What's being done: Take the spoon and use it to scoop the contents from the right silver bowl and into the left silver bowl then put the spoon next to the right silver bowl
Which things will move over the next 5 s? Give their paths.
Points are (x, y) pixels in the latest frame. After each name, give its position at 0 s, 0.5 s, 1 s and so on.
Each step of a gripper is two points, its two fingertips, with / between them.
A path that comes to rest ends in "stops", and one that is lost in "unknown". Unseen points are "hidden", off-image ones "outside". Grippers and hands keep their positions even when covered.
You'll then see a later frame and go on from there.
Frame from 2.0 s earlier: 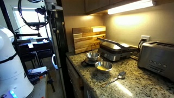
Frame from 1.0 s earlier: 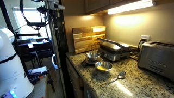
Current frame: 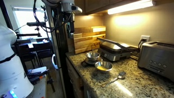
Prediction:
gripper: (72, 39)/(70, 38) (73, 39)/(70, 38) (85, 45)/(80, 43) (98, 56)/(90, 53) (98, 57)/(91, 54) (109, 61)/(99, 57) (122, 72)/(109, 66) (128, 79)/(115, 73) (126, 77)/(113, 71) (124, 78)/(112, 72) (121, 76)/(110, 71)

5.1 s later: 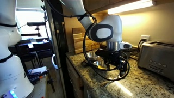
metal spoon: (115, 79) (115, 79) (115, 79) (115, 79) (115, 79) (115, 79) (118, 80) (118, 80) (118, 76) (111, 68) (102, 63)
gripper: (121, 76)/(109, 71) (120, 76)/(109, 71) (124, 74)/(112, 70) (124, 81)/(112, 75) (123, 85)/(112, 78) (121, 83)/(114, 79) (119, 81)/(117, 80) (119, 81)/(118, 80) (120, 79)/(118, 78) (114, 71)/(113, 70) (105, 64)/(103, 64)

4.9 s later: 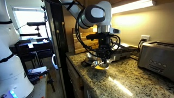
metal spoon: (103, 63) (98, 63) (98, 63) (100, 64) (98, 62) (98, 60) (97, 62) (98, 66) (98, 67) stops
gripper: (106, 64)/(104, 64) (100, 65)/(99, 64) (101, 65)/(99, 64) (101, 66)/(100, 66) (100, 65)/(98, 65) (98, 63)/(97, 62) (98, 66)/(96, 65) (99, 67)/(98, 67) (99, 67)/(98, 67) (100, 66)/(98, 66) (103, 61)/(103, 61)

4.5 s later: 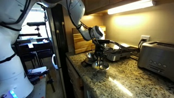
gripper: (99, 66)/(98, 66) (104, 62)/(103, 62) (104, 59)/(101, 59) (107, 59)/(99, 59) (111, 63)/(99, 62) (108, 64)/(98, 63) (105, 66)/(98, 65) (104, 68)/(96, 66) (100, 68)/(98, 68) (100, 68)/(98, 68) (102, 69)/(95, 67)

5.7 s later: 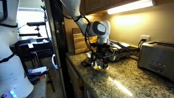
metal spoon: (98, 69) (98, 68) (98, 68) (98, 68) (99, 68) (100, 66) (100, 65) (101, 62) (102, 61) (104, 62) (104, 63)
gripper: (104, 69)/(94, 67) (101, 69)/(97, 68) (100, 70)/(97, 69) (99, 70)/(98, 70) (99, 70)/(98, 70) (100, 69)/(99, 69) (101, 67)/(101, 66) (102, 66)/(101, 66) (102, 64)/(101, 64) (106, 67)/(105, 67) (106, 67)/(105, 67)

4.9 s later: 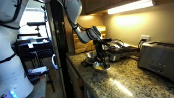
metal spoon: (104, 63) (104, 62) (105, 63) (105, 63) (104, 63) (104, 63) (103, 64) (103, 64) (104, 63) (105, 62) (105, 59)
gripper: (106, 68)/(105, 68) (105, 66)/(104, 66) (106, 66)/(106, 67) (107, 66)/(106, 67) (105, 66)/(105, 66) (106, 67)/(105, 67) (105, 68)/(104, 68) (104, 68)/(104, 68) (105, 67)/(104, 67) (107, 65)/(106, 66) (107, 63)/(107, 63)

